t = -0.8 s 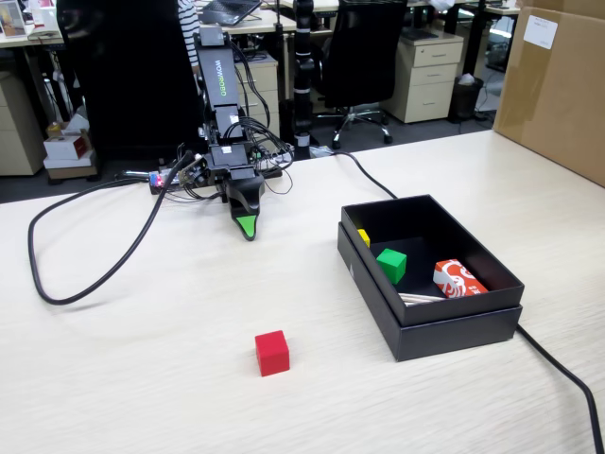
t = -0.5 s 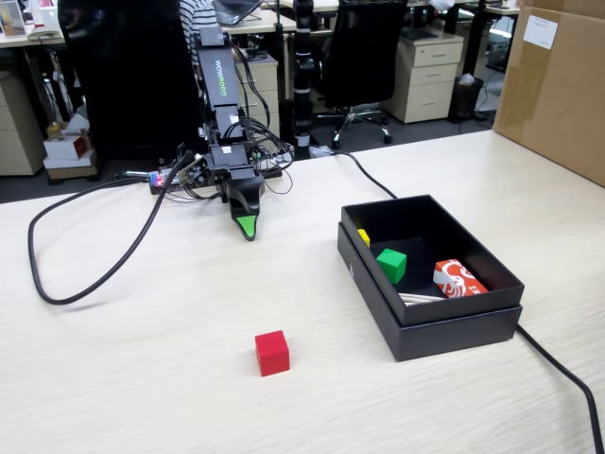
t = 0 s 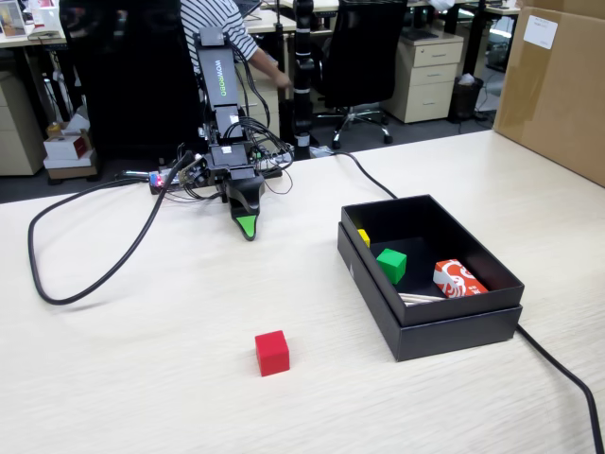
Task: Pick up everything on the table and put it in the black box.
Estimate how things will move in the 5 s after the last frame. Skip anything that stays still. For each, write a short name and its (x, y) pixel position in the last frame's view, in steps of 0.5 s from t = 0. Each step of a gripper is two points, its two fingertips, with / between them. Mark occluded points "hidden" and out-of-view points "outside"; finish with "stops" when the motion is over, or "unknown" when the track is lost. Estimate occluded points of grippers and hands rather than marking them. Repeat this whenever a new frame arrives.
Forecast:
red cube: (272, 353) (272, 353) (272, 353) (272, 353) (272, 353) (272, 353) (272, 353) (272, 348) (269, 337) (305, 254) (370, 167)
black robot gripper: (251, 238)/(254, 212) (251, 237)/(255, 216) (251, 236)/(256, 221) (244, 217)/(247, 214) (251, 227)/(254, 234) (268, 285)/(276, 303) (274, 331)/(284, 359) (271, 334)/(278, 357) (268, 330)/(272, 350) (299, 254)/(312, 267) (359, 170)/(386, 174)

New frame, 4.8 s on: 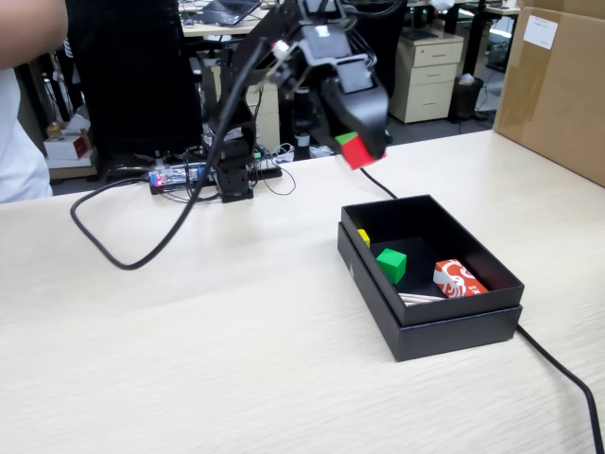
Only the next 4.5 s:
red cube: (362, 149) (381, 194) (401, 239) (405, 250) stops
black robot gripper: (350, 153)/(378, 156) (372, 196)/(398, 200) (395, 238)/(419, 244) (368, 175)/(401, 157) (302, 199)/(321, 179) (242, 236)/(245, 218) (241, 238)/(244, 215) stops

